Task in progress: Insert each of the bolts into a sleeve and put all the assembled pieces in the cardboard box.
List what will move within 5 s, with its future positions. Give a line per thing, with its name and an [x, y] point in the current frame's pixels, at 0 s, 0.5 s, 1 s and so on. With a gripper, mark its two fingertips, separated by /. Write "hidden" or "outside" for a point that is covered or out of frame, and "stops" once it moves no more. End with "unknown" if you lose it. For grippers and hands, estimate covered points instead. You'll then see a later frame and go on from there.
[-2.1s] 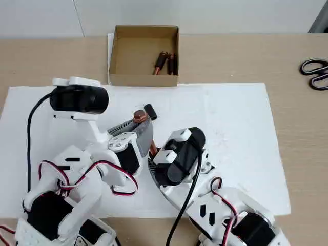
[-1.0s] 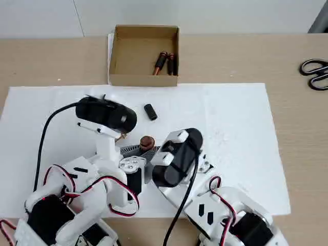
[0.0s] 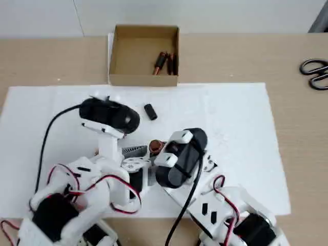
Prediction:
copper bolt: [161, 157] [162, 156] [165, 152] [173, 141] [168, 102] [167, 65] [163, 57] [161, 56] [156, 60] [153, 61] [152, 61]
black sleeve: hidden hidden hidden [173, 135] [167, 100] [166, 62] [162, 53] [160, 52] hidden hidden hidden
left gripper: [147, 147]/[163, 153] [145, 140]/[166, 143] [145, 134]/[162, 137] [127, 123]/[135, 124] [85, 116]/[90, 116] [77, 118]/[81, 117] [77, 118]/[81, 117] [77, 120]/[82, 120] [77, 121]/[82, 121] [78, 123]/[83, 123] [80, 127]/[84, 126]
right gripper: [156, 160]/[167, 149] [156, 158]/[167, 147] [157, 155]/[168, 144] [164, 142]/[175, 133] [159, 104]/[170, 97] [160, 66]/[171, 62] [157, 57]/[168, 54] [155, 56]/[166, 53] [154, 58]/[168, 54] [150, 66]/[166, 62] [145, 80]/[160, 76]

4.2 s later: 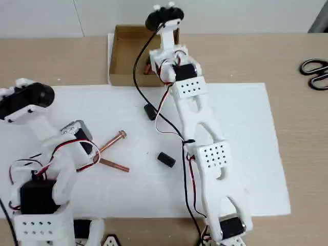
black sleeve: [150, 112] [150, 112] [150, 112] [150, 112] [150, 112] [150, 112] [150, 112] [150, 112] [150, 112] [150, 113] [148, 105]
left gripper: [77, 121]/[82, 121] [79, 125]/[84, 125] [80, 128]/[85, 128] [82, 131]/[87, 131] [80, 126]/[85, 125] [80, 126]/[85, 125] [81, 126]/[85, 125] stops
right gripper: [153, 57]/[169, 53] [148, 72]/[164, 67] [142, 86]/[158, 82] [137, 100]/[153, 96] [142, 109]/[155, 103] [143, 110]/[156, 104] [143, 112]/[156, 105] [141, 117]/[155, 110] [142, 116]/[155, 110] [145, 115]/[155, 110] [143, 107]/[153, 102]

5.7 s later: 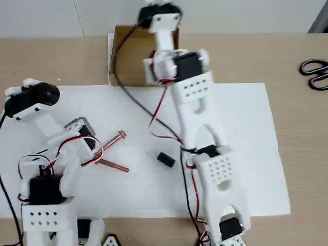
copper bolt: [110, 143] [110, 143] [110, 143] [110, 143] [110, 143] [110, 143] [110, 143] [110, 143] [112, 143] [114, 137] [115, 126]
left gripper: [79, 119]/[85, 118] [88, 121]/[93, 121] [97, 102]/[103, 102] [108, 102]/[114, 103] [106, 117]/[113, 120] [105, 127]/[112, 134] [107, 133]/[114, 143] [109, 136]/[116, 146] [112, 137]/[119, 146] [115, 131]/[121, 138] [116, 120]/[122, 126]
right gripper: [156, 77]/[167, 73] [197, 89]/[209, 89] [218, 110]/[229, 112] [231, 133]/[243, 136] [232, 146]/[243, 149] [231, 150]/[243, 153] stops

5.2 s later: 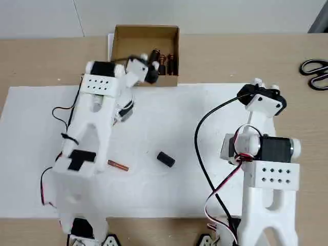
copper bolt: [116, 121] [117, 104] [111, 103] [103, 114] [113, 126] [122, 132] [126, 142] [127, 143] [129, 142] [131, 143] [136, 148]
black sleeve: hidden hidden hidden [179, 149] [160, 151] [146, 160] [147, 158] [147, 159] [146, 160] stops
left gripper: [117, 116]/[123, 121] [113, 96]/[122, 100] [103, 90]/[113, 90] [92, 99]/[103, 97] [100, 115]/[112, 111] [107, 122]/[120, 116] [110, 130]/[123, 125] [112, 131]/[125, 126] [115, 130]/[127, 126] [118, 131]/[130, 127] [123, 135]/[135, 132]
right gripper: [230, 150]/[242, 153] [228, 143]/[240, 144] [202, 147]/[214, 143] [170, 152]/[182, 144] [151, 154]/[163, 145] [137, 162]/[149, 152] [137, 161]/[150, 151] [137, 161]/[150, 151] [137, 162]/[149, 152] stops

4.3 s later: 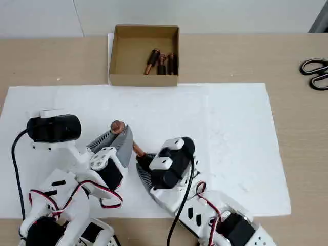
copper bolt: [130, 141] [134, 146] [138, 151] [140, 155] [141, 159] [145, 160] [151, 158] [164, 138] [163, 98] [162, 57] [154, 53]
black sleeve: [145, 161] [145, 161] [145, 161] [142, 159] [139, 157] [143, 157] [149, 154] [161, 135] [161, 94] [161, 53] [152, 49]
left gripper: [116, 129]/[128, 125] [121, 134]/[133, 130] [126, 138]/[138, 136] [127, 143]/[146, 142] [128, 148]/[153, 148] [121, 137]/[141, 138] [107, 128]/[121, 129] [74, 124]/[78, 124] [66, 128]/[70, 127] [57, 132]/[62, 131] [53, 136]/[57, 135]
right gripper: [137, 163]/[149, 153] [137, 163]/[148, 153] [136, 163]/[147, 153] [137, 164]/[148, 153] [137, 164]/[148, 153] [137, 161]/[149, 150] [140, 156]/[153, 146] [154, 138]/[166, 130] [155, 98]/[166, 91] [155, 57]/[166, 53] [147, 52]/[157, 48]

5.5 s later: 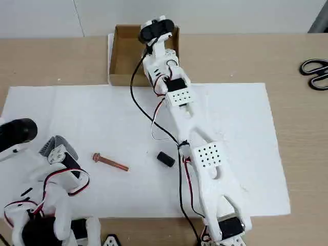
left gripper: [53, 136]/[57, 135] [53, 138]/[58, 137] [54, 139]/[58, 138] [53, 141]/[58, 140] [57, 152]/[62, 150] [57, 152]/[63, 151] [57, 152]/[63, 151] [57, 151]/[62, 150] stops
right gripper: [146, 54]/[157, 50] [146, 55]/[159, 51] [147, 57]/[161, 52] [151, 64]/[165, 60] [147, 80]/[161, 76] [155, 125]/[169, 118] [158, 148]/[170, 139] [161, 164]/[171, 153] [161, 167]/[170, 155] [161, 166]/[169, 155] [162, 165]/[169, 155]

